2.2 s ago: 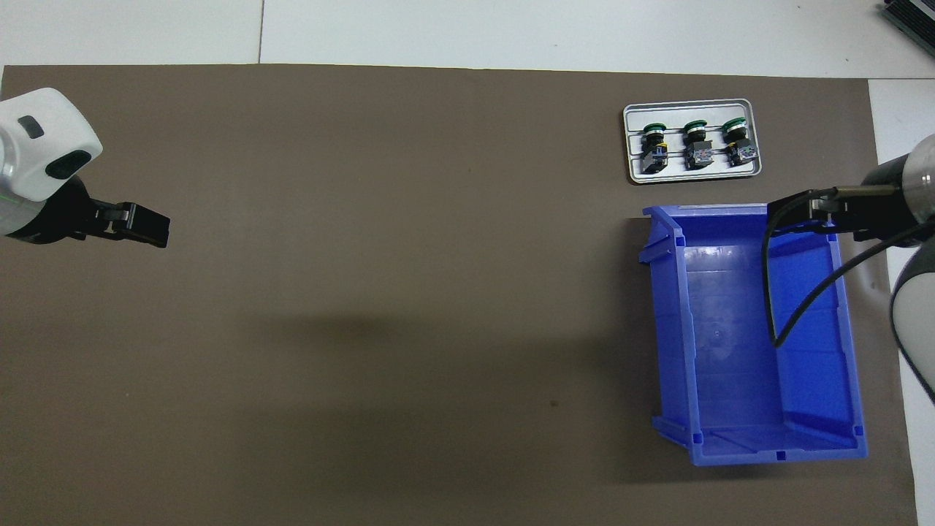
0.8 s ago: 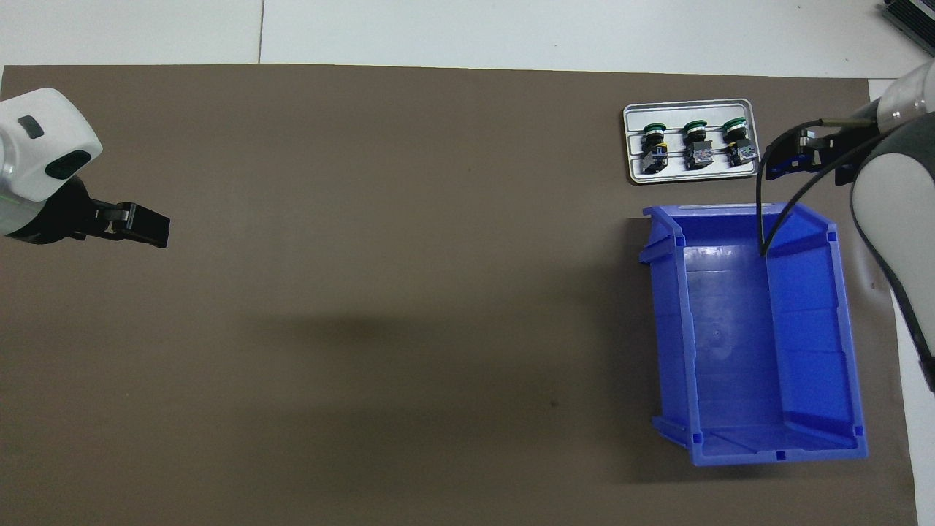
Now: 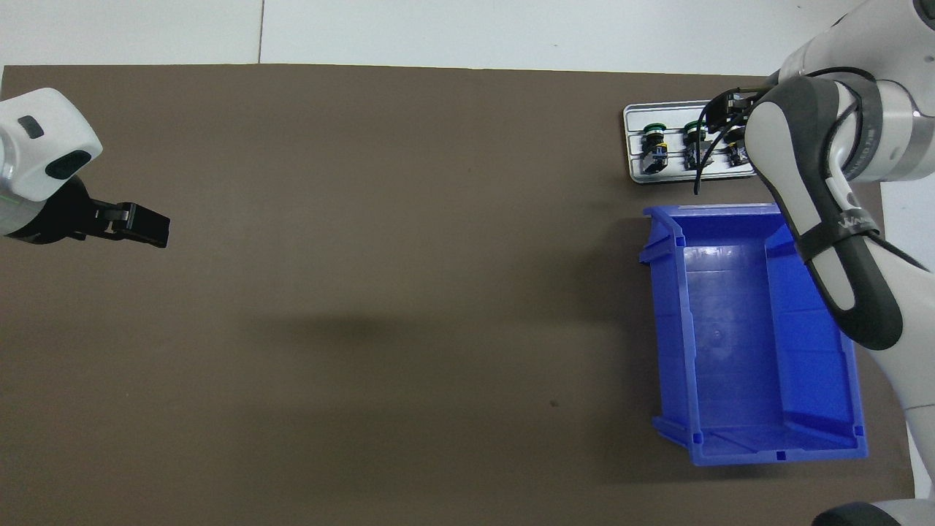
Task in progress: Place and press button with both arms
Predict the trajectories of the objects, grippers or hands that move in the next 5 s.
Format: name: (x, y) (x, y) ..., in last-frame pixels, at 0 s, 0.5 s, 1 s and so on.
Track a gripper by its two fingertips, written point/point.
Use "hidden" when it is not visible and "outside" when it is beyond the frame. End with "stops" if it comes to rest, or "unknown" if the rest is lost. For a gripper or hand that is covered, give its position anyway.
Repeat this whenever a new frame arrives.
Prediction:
robot's right gripper: (763, 126)/(712, 126) (734, 126)/(688, 127) (725, 125)/(682, 127) (715, 137)/(674, 139) (704, 138)/(684, 139) (720, 123)/(698, 121) (650, 143)/(630, 131) (535, 187)/(522, 167) (442, 250)/(433, 228) (422, 280)/(418, 258) (421, 300)/(419, 278)

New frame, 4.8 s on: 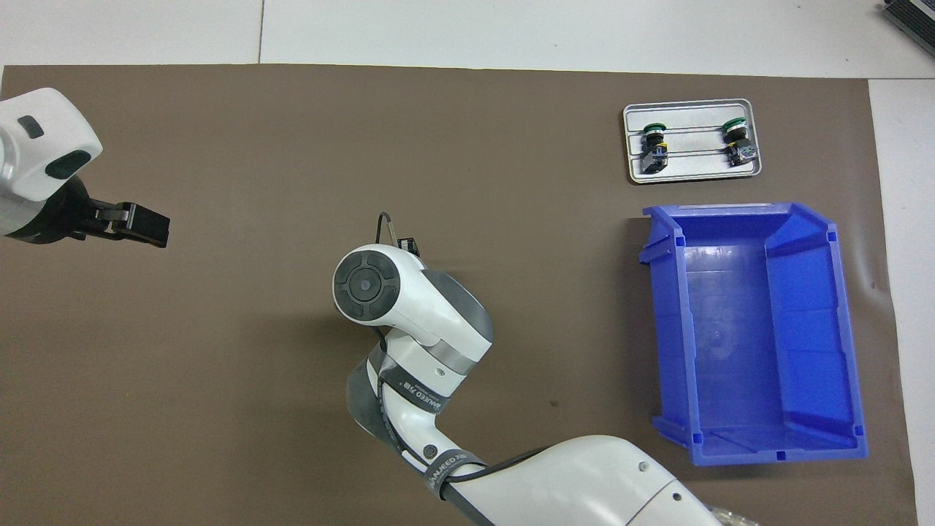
robot's left gripper: (158, 237)/(81, 230) (158, 237)/(81, 231) (155, 237)/(78, 230) (156, 237)/(79, 231) (160, 238)/(83, 231) (160, 237)/(83, 230) (163, 237)/(86, 229) (166, 232)/(89, 222) (193, 239)/(123, 210) (226, 256)/(174, 206) (239, 275)/(214, 209)
robot's right gripper: (420, 292)/(418, 270) (420, 307)/(418, 280) (434, 294)/(431, 245) (502, 266)/(487, 211) (604, 262)/(568, 212) (742, 259)/(687, 219) (815, 239)/(744, 212) (864, 238)/(784, 223) (866, 245)/(784, 234) stops

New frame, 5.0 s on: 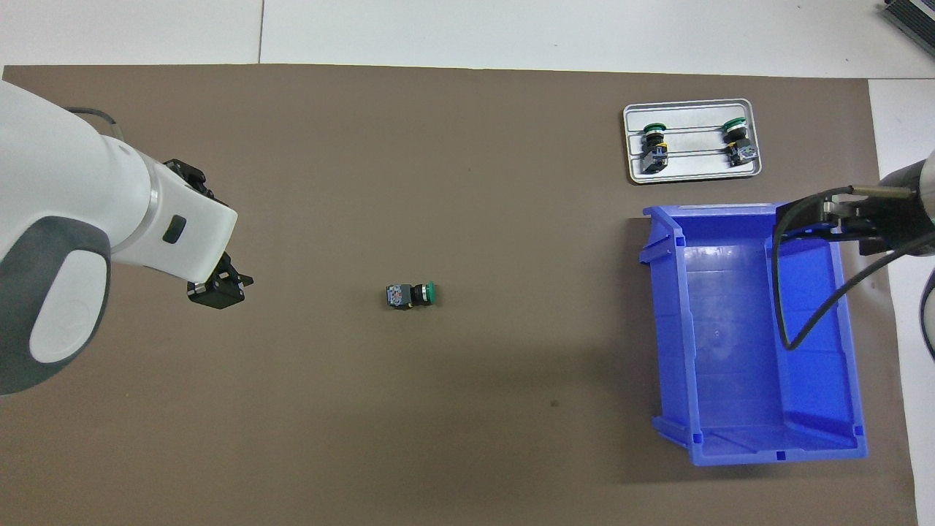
robot's left gripper: (241, 278)/(218, 211) (247, 286)/(232, 219) (266, 313)/(260, 241) (338, 355)/(334, 289) (392, 346)/(384, 288) (402, 339)/(393, 283) (425, 340)/(415, 289) (429, 324)/(419, 274) (429, 322)/(419, 274) stops

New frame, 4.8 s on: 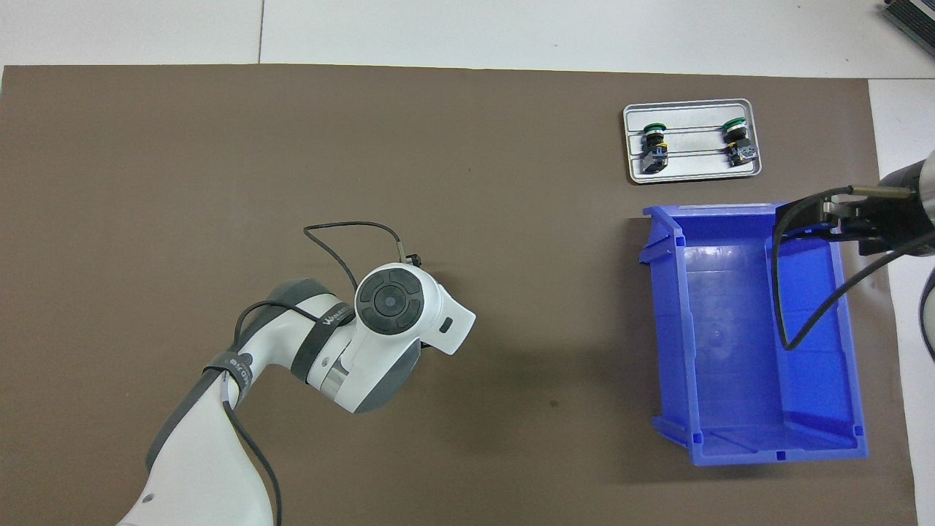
green-capped push button: hidden hidden hidden hidden hidden (384, 221) (342, 216) (321, 238) (327, 249) (362, 281) (376, 295)
robot's left gripper: (429, 319)/(420, 279) (428, 310)/(421, 280) (426, 301)/(422, 280) (424, 297)/(420, 280) (420, 269)/(414, 252) (403, 226)/(392, 211) (344, 206)/(335, 194) (323, 235)/(316, 221) (328, 254)/(320, 239) (365, 284)/(353, 265) (383, 297)/(372, 276)

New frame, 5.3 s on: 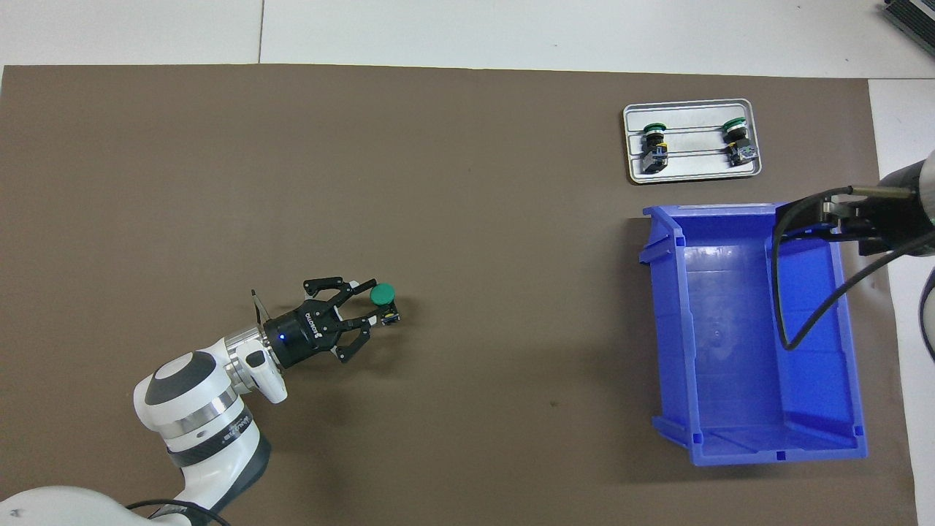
robot's left gripper: (388, 308)/(376, 284) (391, 323)/(371, 282) (382, 325)/(361, 284) (320, 334)/(304, 297) (239, 263)/(228, 229) (216, 221)/(203, 191) (297, 246)/(271, 220) (361, 286)/(356, 282) (378, 312)/(378, 311) (395, 324)/(394, 324) (389, 307)/(388, 306)

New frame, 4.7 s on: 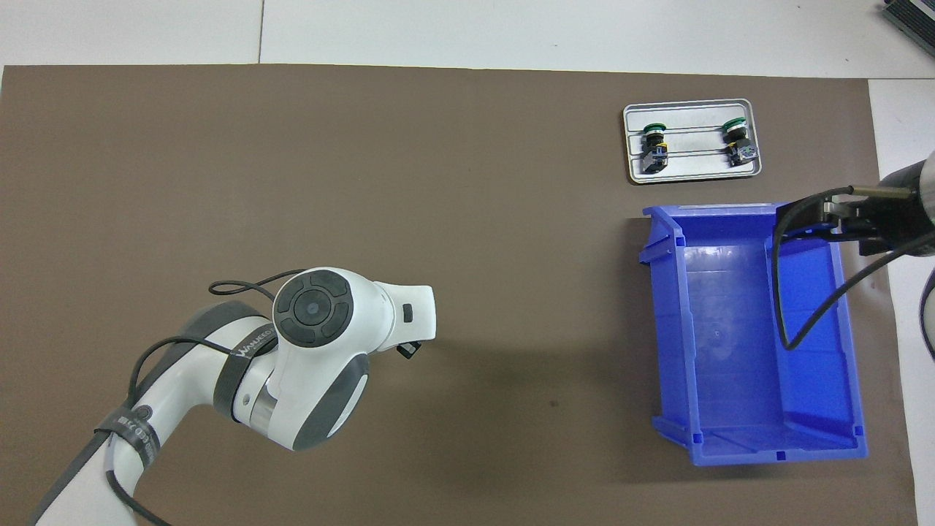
robot's left gripper: (394, 323)/(394, 322) (361, 276)/(360, 276) (240, 239)/(207, 229) (129, 249)/(81, 242) (116, 251)/(62, 250) (120, 241)/(62, 240) (130, 236)/(52, 236) (130, 236)/(52, 236) (114, 235)/(36, 238) stops
robot's right gripper: (861, 246)/(780, 236) (861, 246)/(780, 236) (844, 237)/(763, 229) (802, 238)/(724, 225) (632, 259)/(565, 233) (495, 277)/(443, 244) (438, 292)/(393, 259) (406, 294)/(365, 262) (414, 306)/(376, 274) (410, 327)/(373, 293) (402, 321)/(379, 299)

